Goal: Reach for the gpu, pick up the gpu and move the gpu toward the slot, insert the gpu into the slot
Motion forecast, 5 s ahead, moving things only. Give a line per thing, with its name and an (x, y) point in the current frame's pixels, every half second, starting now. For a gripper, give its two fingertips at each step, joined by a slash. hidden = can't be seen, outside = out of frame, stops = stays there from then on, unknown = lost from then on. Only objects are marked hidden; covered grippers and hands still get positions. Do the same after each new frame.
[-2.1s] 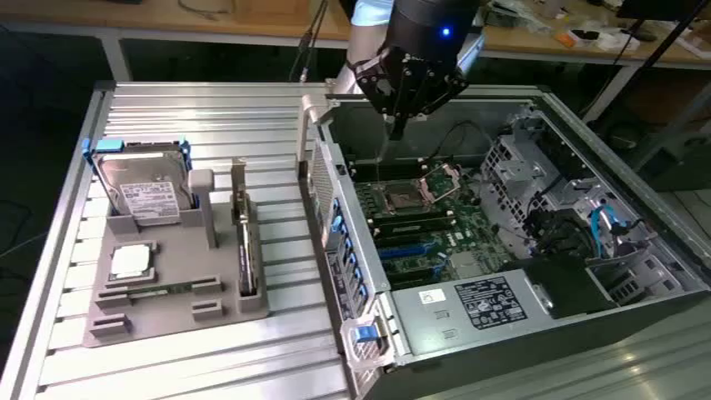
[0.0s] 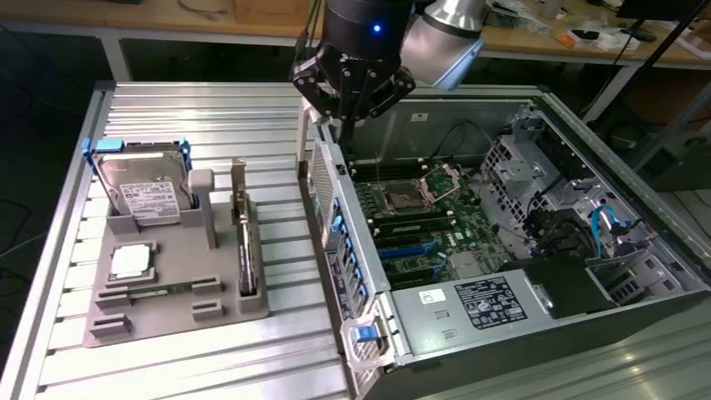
gripper: (346, 140)/(345, 140) (333, 141)/(332, 141) (319, 142)/(318, 142) (300, 143)/(299, 143) (283, 145)/(283, 145) (269, 146)/(269, 146) (247, 149)/(247, 149) (239, 150)/(238, 150) stops

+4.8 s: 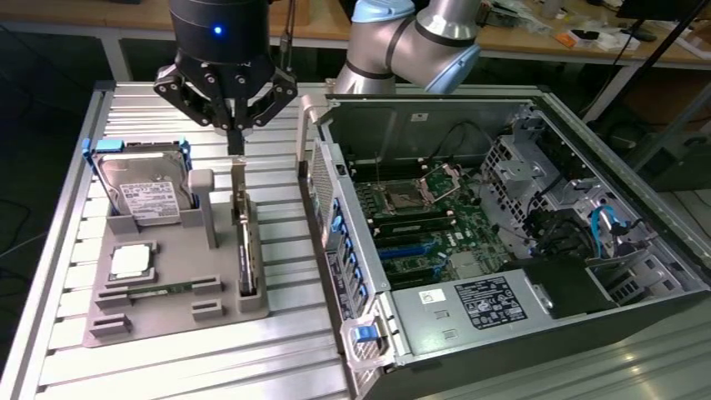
gripper: (238, 150)/(237, 150) (244, 150)/(232, 150) (250, 152)/(225, 152) (249, 154)/(224, 155) (245, 162)/(220, 163) (243, 168)/(218, 170) (242, 174)/(218, 176) (242, 180)/(219, 182) (243, 189)/(220, 191) (244, 199)/(221, 202) (245, 211)/(222, 213)

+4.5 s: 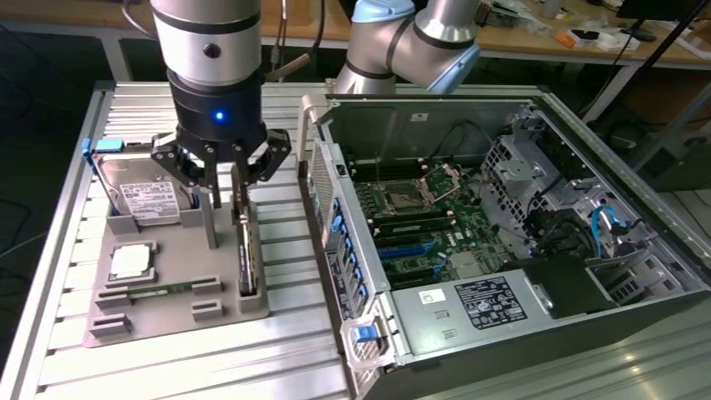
gripper: (244, 199)/(221, 202) (245, 211)/(222, 213) (246, 219)/(223, 221) (249, 225)/(227, 228) (256, 229)/(235, 231) (257, 229)/(235, 232) (259, 231)/(231, 234) (261, 234)/(228, 238) (261, 238)/(228, 241) (262, 242)/(229, 243) (262, 244)/(229, 246)

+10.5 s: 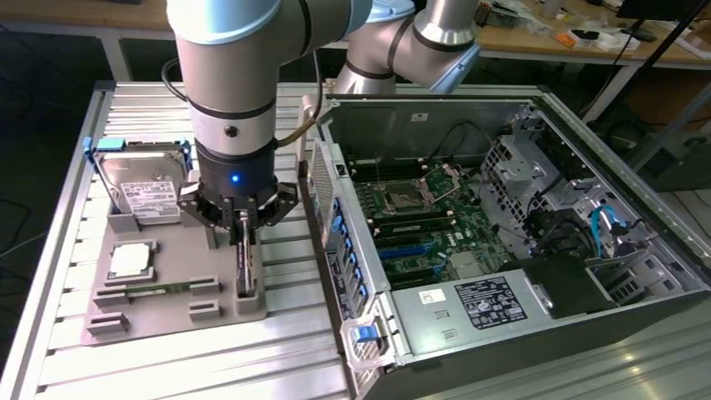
graphics card: (243, 234) (243, 233) (242, 231) (242, 229) (242, 226) (241, 222) (240, 218) (240, 214) (239, 210) (238, 204) (237, 198)
gripper: (252, 239)/(238, 240) (252, 237)/(238, 238) (252, 236)/(238, 236) (252, 234)/(237, 235) (252, 230)/(237, 231) (251, 226)/(236, 227) (251, 222)/(236, 223) (250, 218)/(236, 219) (250, 213)/(235, 214) (249, 206)/(234, 206) (249, 198)/(233, 198)

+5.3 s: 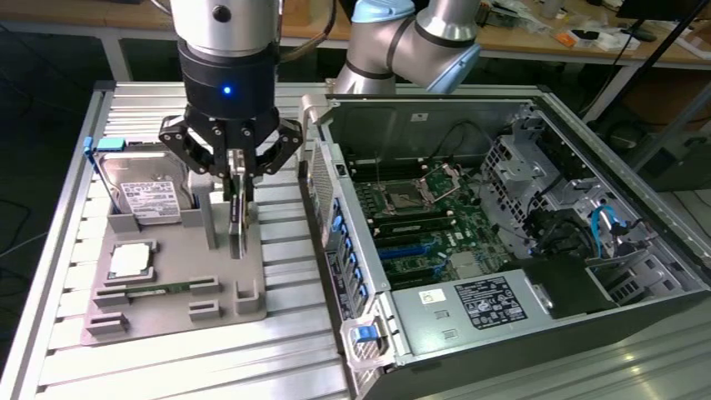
graphics card: (237, 193) (236, 185) (237, 179) (240, 176) (255, 175) (265, 172) (268, 165) (271, 159) (273, 157) (276, 149) (278, 137)
gripper: (248, 195)/(233, 196) (248, 190)/(232, 190) (249, 180)/(232, 180) (253, 179)/(236, 179) (267, 178)/(251, 178) (274, 175)/(258, 175) (278, 170)/(262, 170) (280, 162)/(264, 163) (281, 161)/(265, 162) (282, 155)/(266, 157) (283, 138)/(266, 140)

